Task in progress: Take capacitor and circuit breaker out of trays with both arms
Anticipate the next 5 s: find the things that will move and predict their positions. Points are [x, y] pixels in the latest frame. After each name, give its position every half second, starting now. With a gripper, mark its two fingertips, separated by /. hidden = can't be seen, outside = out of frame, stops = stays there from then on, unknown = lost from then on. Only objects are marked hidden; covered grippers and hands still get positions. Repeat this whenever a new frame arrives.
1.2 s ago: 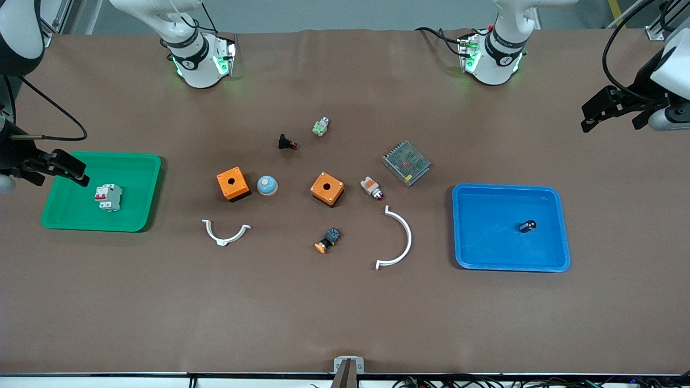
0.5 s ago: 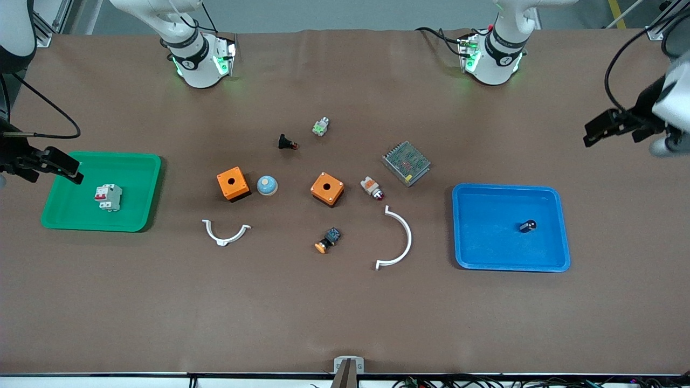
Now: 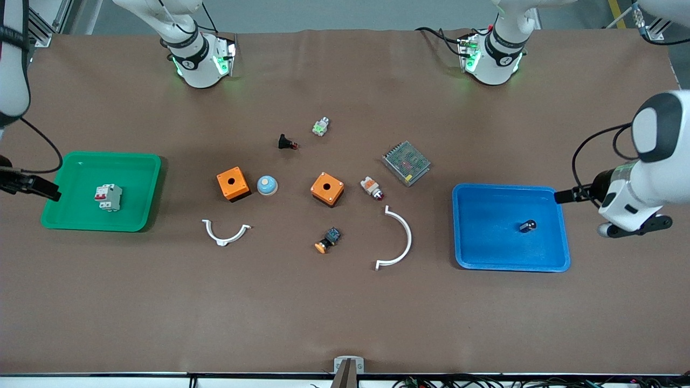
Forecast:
white circuit breaker: [108, 197] [108, 197] [108, 197] [108, 197] [109, 198] [103, 198] [112, 211] [167, 227] [232, 230] [266, 232] [269, 232]
small black capacitor: [527, 226] [527, 226] [527, 226] [527, 226] [525, 226] [525, 226] [523, 227] [500, 226] [443, 222] [379, 220] [373, 227]
robot's left gripper: [556, 199]/[591, 192] [547, 220]/[578, 214] [532, 223]/[561, 218] [522, 224]/[549, 219] [517, 228]/[540, 223] [518, 228]/[534, 225] [522, 230]/[532, 228] [501, 229]/[511, 228] [435, 223]/[446, 220] [382, 220]/[392, 216] [374, 231]/[383, 227]
robot's right gripper: [17, 191]/[57, 198] [44, 203]/[79, 206] [71, 205]/[99, 203] [92, 202]/[118, 199] [93, 199]/[119, 195] [100, 194]/[111, 193] [76, 212]/[90, 208] [170, 223]/[184, 221] [237, 222]/[251, 222] [260, 227]/[273, 226] [262, 230]/[278, 230]

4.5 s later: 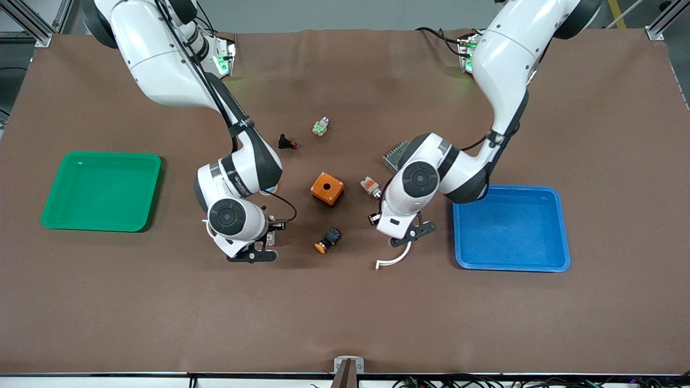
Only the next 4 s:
small black capacitor: [375, 220] [373, 228] [371, 236] [376, 235] [380, 234] stops
robot's left gripper: [381, 220]/[390, 216] [374, 232]/[384, 228] [373, 239]/[391, 232] [405, 251]/[436, 240] [491, 243]/[528, 232] [556, 214]/[599, 205] [588, 186]/[633, 180] [589, 153]/[634, 150] [574, 121]/[618, 119]
robot's right gripper: [261, 227]/[273, 227] [261, 231]/[279, 230] [217, 241]/[252, 242] [91, 219]/[131, 221] [13, 174]/[58, 175] [26, 164]/[70, 165] [31, 164]/[75, 164] [29, 162]/[73, 163] [36, 164]/[79, 165]

